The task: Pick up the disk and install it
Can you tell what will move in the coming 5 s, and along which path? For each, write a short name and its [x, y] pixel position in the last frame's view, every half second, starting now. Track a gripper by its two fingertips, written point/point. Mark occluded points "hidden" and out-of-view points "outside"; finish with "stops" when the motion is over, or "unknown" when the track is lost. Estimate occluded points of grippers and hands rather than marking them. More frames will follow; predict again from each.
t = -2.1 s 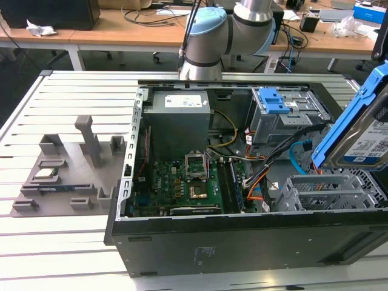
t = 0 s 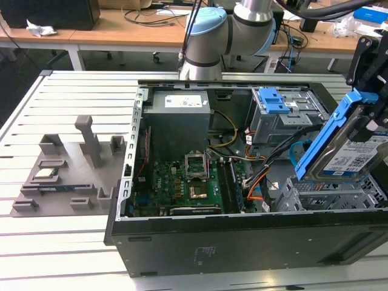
hard drive in blue caddy: [348, 141] [345, 145] [342, 150] [338, 156] [334, 161] [330, 166] [327, 171] [321, 186] [319, 192] stops
gripper: [344, 125]/[353, 138] [342, 130]/[351, 144] [338, 135]/[346, 148] [333, 141]/[341, 155] [330, 147]/[337, 161] [327, 152]/[334, 165] [325, 155]/[332, 168] [325, 154]/[332, 169] [324, 153]/[333, 170] [327, 160]/[329, 163] [328, 162]/[328, 162]

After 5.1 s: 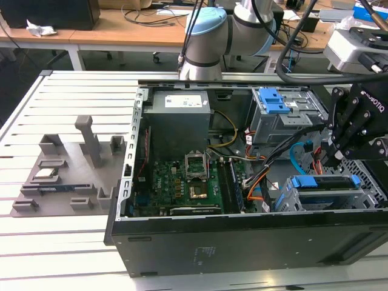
gripper: [328, 162]/[328, 162] [337, 157]/[337, 157] [339, 149]/[339, 149] [334, 146]/[334, 146] [331, 144]/[331, 144] [331, 144]/[332, 145] [333, 141]/[333, 141] [333, 141]/[333, 142] [329, 135]/[335, 145] [326, 138]/[333, 148] [327, 141]/[331, 148]

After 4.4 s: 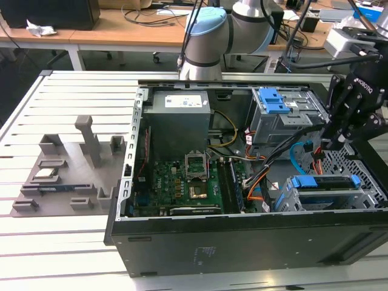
red and orange power cable: [319, 159] [319, 158] [320, 159] [324, 163] [328, 167] stops
gripper: [327, 137]/[333, 147] [326, 140]/[332, 149] [328, 143]/[330, 146] [333, 151]/[335, 154] [339, 167]/[341, 170] [339, 168]/[341, 171] [340, 169]/[342, 172] [339, 169]/[341, 172] [339, 170]/[341, 173] stops

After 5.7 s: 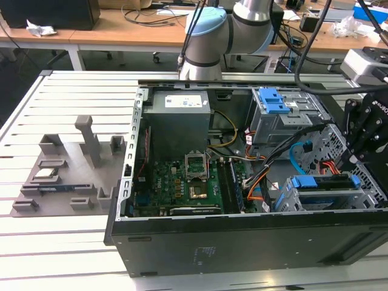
gripper: [343, 164]/[343, 165] [348, 157]/[349, 157] [350, 155]/[350, 155] [350, 154]/[350, 155] [350, 154]/[350, 155] [347, 149]/[353, 159] [337, 143]/[343, 151] [315, 137]/[320, 145] [304, 141]/[309, 149] [304, 141]/[309, 150] [306, 144]/[308, 147]

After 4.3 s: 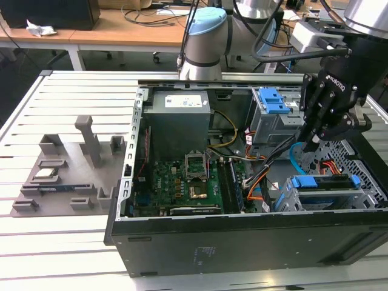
blue SATA cable: [298, 156] [298, 156] [300, 157] [303, 158] [306, 160] [308, 162] [309, 162] stops
gripper: [304, 141]/[310, 150] [306, 144]/[308, 147] [306, 144]/[308, 147] [310, 152]/[311, 155] [318, 161]/[320, 164] [325, 166]/[327, 168] [329, 169]/[331, 172] stops

